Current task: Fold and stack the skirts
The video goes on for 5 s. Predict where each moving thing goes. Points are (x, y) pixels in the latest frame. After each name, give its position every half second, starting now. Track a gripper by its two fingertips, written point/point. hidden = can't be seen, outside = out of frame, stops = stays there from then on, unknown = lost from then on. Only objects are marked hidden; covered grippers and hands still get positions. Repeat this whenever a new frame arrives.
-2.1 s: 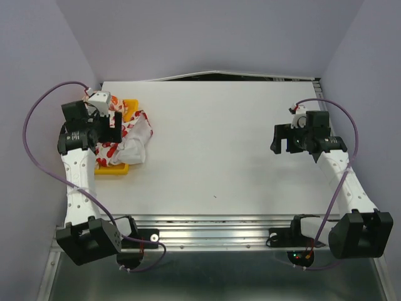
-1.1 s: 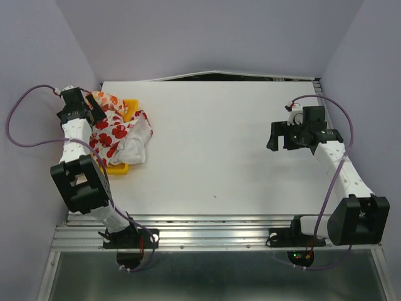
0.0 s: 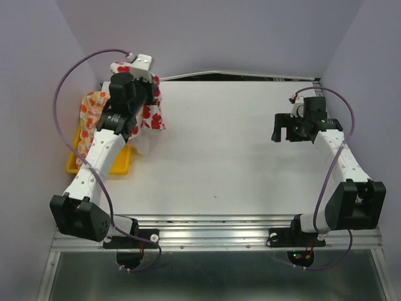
white skirt with red flowers: (141, 107) (197, 135) (200, 139) (203, 142) (203, 145) (203, 144) (202, 150) (201, 153) (200, 154) stops
robot's left gripper: (151, 87)/(151, 87) (212, 174)/(212, 174) (190, 154)/(193, 166) (213, 161)/(212, 175) (218, 184)/(215, 192) (216, 177)/(212, 187) (223, 187)/(219, 195) (217, 190)/(214, 199) (213, 198)/(213, 198) (201, 201)/(201, 201) (201, 200)/(201, 200)
robot's right gripper: (273, 138)/(293, 137) (272, 137)/(288, 139) (267, 140)/(281, 142) (261, 137)/(269, 139) (239, 127)/(247, 129) (234, 127)/(234, 127) (235, 135)/(235, 135) (237, 139)/(237, 139) (246, 137)/(246, 137) (247, 138)/(255, 141) (237, 159)/(239, 160)

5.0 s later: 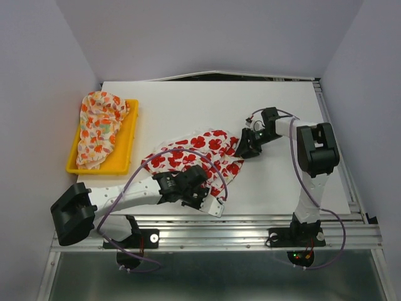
white skirt with red flowers: (199, 158) (215, 144) (223, 135) (232, 109) (226, 92) (220, 132) (220, 132) (220, 132) (221, 131) (221, 132) (224, 135)
robot's left gripper: (201, 200)/(201, 200) (193, 160)/(193, 160) (193, 166)/(193, 166) (188, 81)/(188, 81) (181, 94)/(181, 94) (185, 154)/(187, 171) (213, 153)/(217, 163) (194, 146)/(203, 152) (193, 152)/(200, 156) (183, 147)/(191, 152) (173, 146)/(181, 157)
robot's right gripper: (236, 157)/(241, 159) (264, 142)/(264, 142) (269, 141)/(269, 141) (273, 83)/(273, 83) (273, 72)/(273, 72) (270, 151)/(283, 148) (263, 140)/(271, 134) (254, 142)/(261, 137) (255, 138)/(255, 138) (277, 127)/(277, 127) (268, 162)/(274, 161)

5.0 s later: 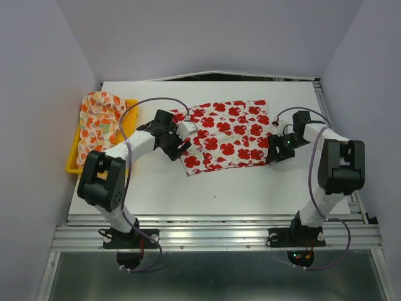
white skirt with red flowers: (224, 135) (224, 135) (224, 135) (224, 134) (224, 134) (220, 135) (227, 153) (229, 151) (228, 154) (219, 174) (217, 177)
robot's left gripper: (173, 145)/(181, 157) (172, 158)/(172, 175) (175, 159)/(173, 174) (176, 160)/(174, 175) (178, 161)/(176, 175) (181, 157)/(180, 171) (179, 140)/(186, 150) (181, 145)/(188, 151) (190, 122)/(197, 128) (191, 115)/(198, 122) (183, 119)/(189, 126)
robot's right gripper: (267, 162)/(275, 161) (279, 171)/(287, 154) (271, 167)/(270, 154) (287, 163)/(288, 150) (277, 152)/(278, 140) (266, 158)/(266, 158) (260, 197)/(257, 186) (260, 139)/(261, 131) (250, 158)/(250, 157) (227, 165)/(226, 163) (244, 124)/(246, 121)

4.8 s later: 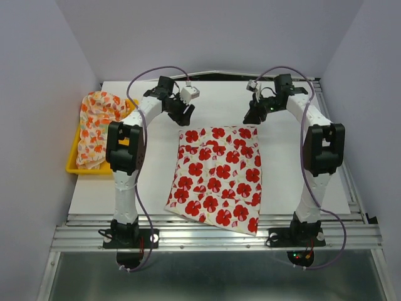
white skirt with red flowers: (217, 177) (217, 178) (217, 178) (217, 179) (217, 179) (217, 177) (218, 176) (221, 173) (222, 172) (223, 164) (223, 156)
robot's left gripper: (184, 117)/(191, 124) (183, 119)/(189, 127) (182, 121)/(188, 129) (181, 122)/(188, 130) (181, 121)/(188, 130) (184, 128)/(187, 132) (186, 130)/(187, 130) (186, 130)/(187, 130) (186, 130)/(186, 130) (186, 122)/(187, 122) (183, 112)/(183, 112)
robot's right gripper: (242, 123)/(243, 119) (246, 125)/(248, 122) (252, 128)/(254, 124) (254, 128)/(256, 125) (256, 133)/(257, 133) (255, 134)/(257, 129) (255, 132)/(258, 126) (254, 122)/(258, 116) (254, 127)/(256, 122) (255, 115)/(255, 115) (261, 107)/(261, 107)

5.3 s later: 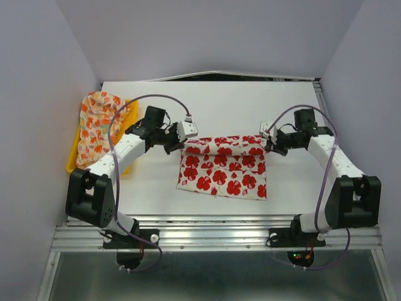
white skirt with red flowers: (223, 167) (226, 180) (227, 180) (227, 171) (230, 156) (230, 156) (230, 156) (226, 154) (221, 151) stops
robot's left gripper: (184, 145)/(184, 146) (183, 174)/(183, 191) (191, 169)/(194, 179) (192, 168)/(196, 176) (189, 137)/(203, 152) (188, 123)/(201, 136) (207, 158)/(214, 172) (209, 176)/(213, 186) (217, 155)/(225, 167) (241, 130)/(249, 137) (241, 129)/(248, 133)
robot's right gripper: (265, 148)/(265, 148) (268, 186)/(269, 163) (252, 161)/(256, 153) (236, 139)/(241, 136) (240, 96)/(256, 87) (265, 116)/(286, 113) (260, 161)/(275, 164) (249, 143)/(258, 147) (248, 136)/(259, 140) (252, 136)/(254, 136) (251, 134)/(252, 135)

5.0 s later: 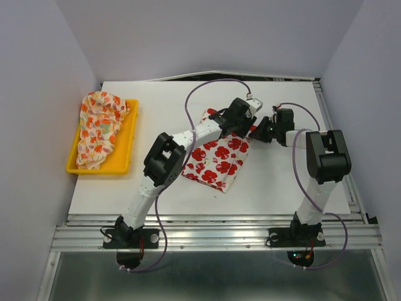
white skirt with red flowers: (221, 151) (221, 151) (221, 151) (221, 151) (222, 151) (222, 151) (222, 151) (222, 146) (222, 142) stops
robot's left gripper: (241, 128)/(248, 133) (240, 135)/(246, 139) (243, 138)/(243, 138) (249, 137)/(249, 137) (251, 139)/(251, 139) (249, 141)/(251, 143) (237, 126)/(244, 132) (185, 157)/(189, 163) (185, 149)/(188, 165) (190, 150)/(188, 169) (210, 161)/(204, 176)
robot's right gripper: (251, 134)/(252, 135) (250, 135)/(252, 135) (251, 135)/(252, 136) (251, 135)/(252, 136) (251, 136)/(252, 137) (252, 137)/(257, 139) (251, 133)/(260, 138) (245, 144)/(245, 144) (242, 130)/(257, 131) (221, 138)/(229, 136) (222, 155)/(227, 155)

